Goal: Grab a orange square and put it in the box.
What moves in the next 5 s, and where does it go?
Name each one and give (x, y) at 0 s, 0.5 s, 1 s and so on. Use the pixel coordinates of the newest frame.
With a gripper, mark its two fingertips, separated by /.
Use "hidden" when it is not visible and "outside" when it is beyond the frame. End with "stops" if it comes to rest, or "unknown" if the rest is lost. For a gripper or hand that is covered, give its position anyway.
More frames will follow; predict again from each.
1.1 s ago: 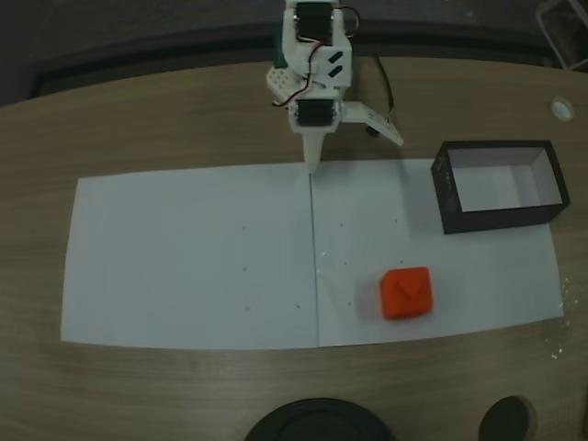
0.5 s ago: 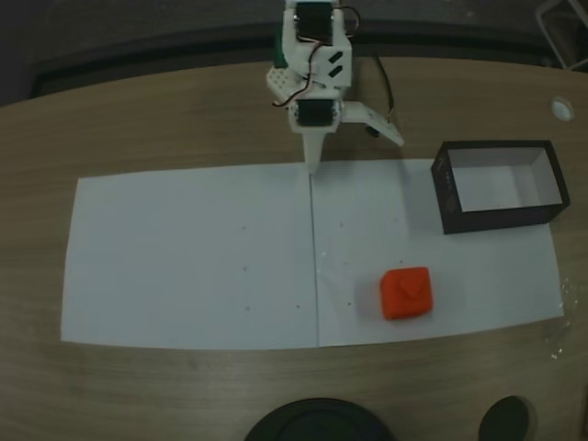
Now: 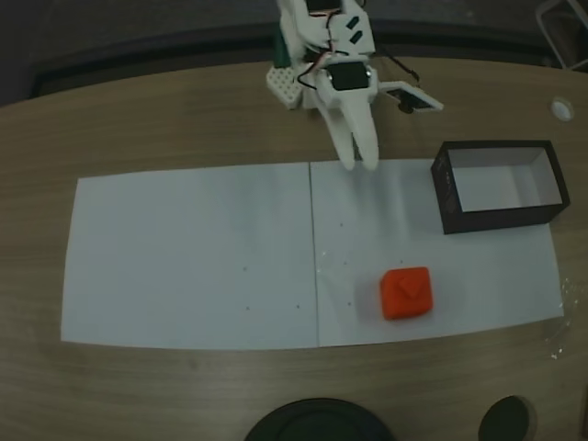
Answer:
orange cube: (406, 293) (406, 293) (429, 260) (453, 227) (475, 195) (493, 164) (502, 158) (493, 176) (488, 180) stops
gripper: (364, 174)/(353, 179) (427, 257)/(401, 230) (424, 310)/(401, 259) (419, 314)/(411, 293) (545, 124)/(522, 126) (538, 94)/(517, 95) (539, 166)/(520, 162) (527, 174)/(482, 163) (457, 32)/(457, 33) outside (319, 147)/(319, 147)

